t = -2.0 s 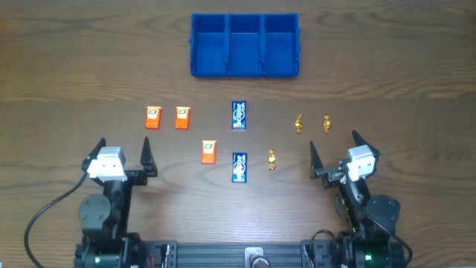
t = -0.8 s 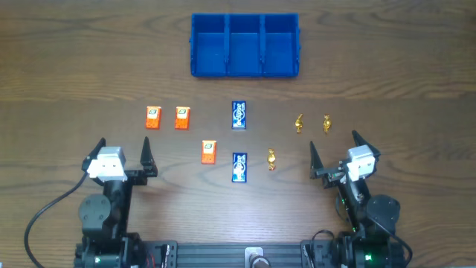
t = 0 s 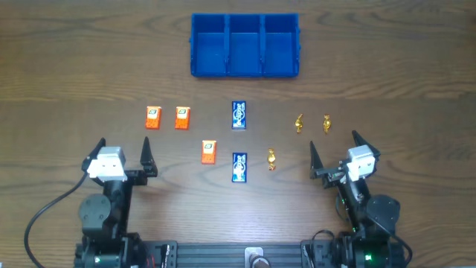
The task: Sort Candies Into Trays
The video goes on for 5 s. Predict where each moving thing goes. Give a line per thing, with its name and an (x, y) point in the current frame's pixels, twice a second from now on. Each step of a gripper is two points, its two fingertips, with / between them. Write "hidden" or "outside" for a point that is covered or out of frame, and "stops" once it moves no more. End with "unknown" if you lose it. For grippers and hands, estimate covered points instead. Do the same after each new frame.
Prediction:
orange Tic Tac box: (153, 118) hidden hidden hidden hidden (211, 51) (210, 57) stops
robot's left gripper: (109, 133)/(150, 136) (121, 96)/(158, 97) (139, 110)/(171, 114) (151, 111)/(165, 113) (161, 42)/(172, 43) (208, 34)/(223, 35) (171, 65)/(205, 65) (178, 115)/(205, 116) (178, 113)/(196, 114) (192, 85)/(203, 85) (207, 34)/(219, 34)

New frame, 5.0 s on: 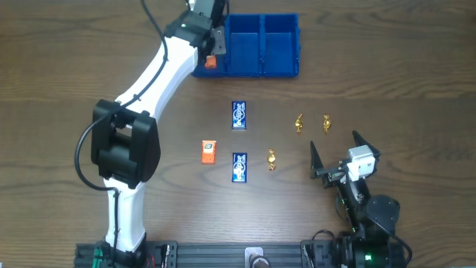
orange Tic Tac box: (209, 152) (209, 152) hidden hidden hidden hidden (214, 61) stops
robot's left gripper: (207, 34)/(219, 34) (195, 36)/(226, 36) (197, 149)/(228, 149) (210, 147)/(221, 146) (202, 1)/outside (207, 28)/(218, 28) (193, 39)/(222, 39) (90, 84)/(140, 86) (114, 133)/(154, 136) stops
robot's right gripper: (313, 142)/(352, 131) (313, 142)/(352, 131) (313, 142)/(352, 131) (313, 142)/(352, 131) (313, 142)/(352, 131) (313, 142)/(352, 131) (313, 142)/(352, 131) (313, 142)/(352, 131) (313, 142)/(352, 131) (312, 142)/(351, 131) (258, 114)/(292, 108)

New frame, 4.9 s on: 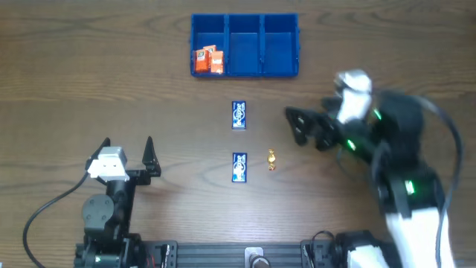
blue Eclipse mint tin: (239, 167) (239, 167) (239, 167) (238, 165) hidden hidden (244, 57) (244, 57) hidden hidden (251, 56)
blue Eclipse mint tin: (239, 115) (239, 115) (239, 115) (239, 115) (239, 115) (239, 115) (239, 115) (239, 115) hidden hidden (237, 58)
robot's right gripper: (283, 108)/(317, 100) (217, 174)/(252, 170) (226, 171)/(253, 172) (235, 162)/(245, 162) (244, 28)/(255, 28) (233, 35)/(259, 34) (220, 99)/(250, 97) (232, 120)/(244, 120) (244, 37)/(257, 38) (242, 35)/(253, 35) (235, 46)/(270, 45)

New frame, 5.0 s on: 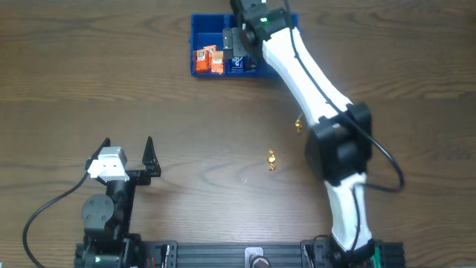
gold wrapped candy: (271, 159) hidden hidden hidden hidden (271, 49) (269, 43) (269, 41) (269, 41) (269, 41) hidden
robot's right gripper: (235, 46)/(270, 45) (262, 160)/(297, 161) (259, 160)/(283, 160) (266, 157)/(271, 157) (292, 17)/(298, 18) (276, 29)/(292, 30) (290, 91)/(312, 91) (288, 120)/(307, 122) (294, 121)/(301, 122) (290, 24)/(296, 24) (276, 30)/(289, 30)

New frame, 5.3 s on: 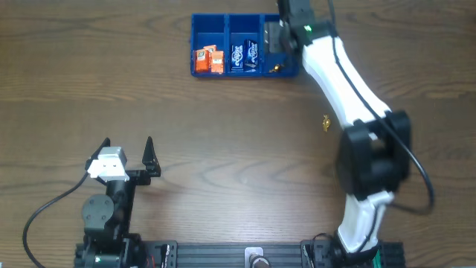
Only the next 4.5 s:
gold wrapped candy: (326, 123) (326, 123) hidden hidden hidden (286, 55) stops
robot's right gripper: (273, 36)/(300, 35) (316, 112)/(342, 115) (320, 122)/(338, 124) (325, 120)/(330, 121) (290, 17)/(296, 17) (272, 33)/(291, 32) (324, 31)/(370, 31) (330, 132)/(371, 131) (326, 136)/(366, 134) (326, 136)/(366, 134)

